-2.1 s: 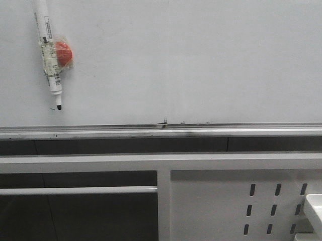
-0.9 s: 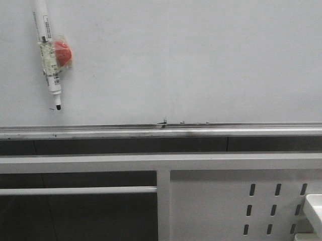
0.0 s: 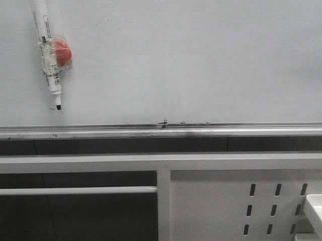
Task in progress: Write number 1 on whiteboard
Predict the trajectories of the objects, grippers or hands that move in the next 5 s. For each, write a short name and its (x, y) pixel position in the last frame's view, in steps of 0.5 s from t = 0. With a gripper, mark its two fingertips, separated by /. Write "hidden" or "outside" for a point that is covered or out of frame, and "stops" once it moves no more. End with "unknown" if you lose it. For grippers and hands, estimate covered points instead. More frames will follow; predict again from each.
white marker with taped red magnet: (49, 51) (50, 51) (51, 51) (51, 51) (51, 51) (50, 51) (91, 65) (145, 75) (159, 72) (169, 69) (176, 67)
left gripper: outside outside (53, 40)/(36, 35) (55, 103)/(39, 101) (62, 97)/(47, 95) (70, 90)/(55, 88) (104, 116)/(88, 110) (128, 130)/(116, 109) (132, 121)/(122, 100) (138, 114)/(130, 92) (146, 111)/(138, 88)
right gripper: outside outside outside outside outside outside outside outside outside (184, 80)/(198, 37) (179, 64)/(184, 43)

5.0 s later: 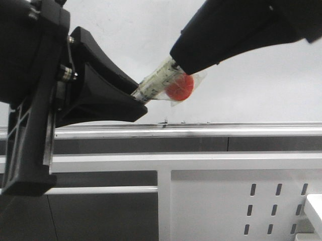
white marker with taped red magnet: (176, 67) (174, 53) (190, 2) (225, 0) hidden (204, 30) (205, 69) (216, 77) (201, 60) (186, 44) (176, 39)
left gripper: (146, 111)/(138, 88) (136, 60)/(116, 19) outside outside outside outside outside (139, 112)/(123, 79) (155, 104)/(139, 76) (170, 95)/(155, 73) (164, 83)/(150, 67)
right gripper: (179, 64)/(184, 43) (178, 45)/(182, 29) outside outside outside (210, 26)/(214, 16) (210, 63)/(214, 46) (221, 69)/(224, 49) (206, 51)/(208, 33) (191, 33)/(192, 18) (184, 27)/(177, 13)

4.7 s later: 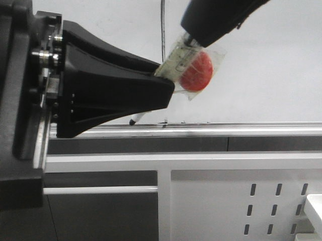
white marker with taped red magnet: (189, 46) (167, 34) (65, 53) (29, 76) (39, 73) (41, 62) stops
left gripper: (172, 93)/(159, 73) (158, 77)/(144, 63) (69, 83)/(52, 77) (38, 100)/(21, 97) (49, 98)/(33, 95) (54, 86)/(39, 84) (57, 82)/(41, 80) (43, 82)/(26, 80) outside outside (60, 27)/(29, 45)
right gripper: (193, 36)/(194, 20) (177, 21)/(166, 8) outside outside outside outside outside outside outside outside outside

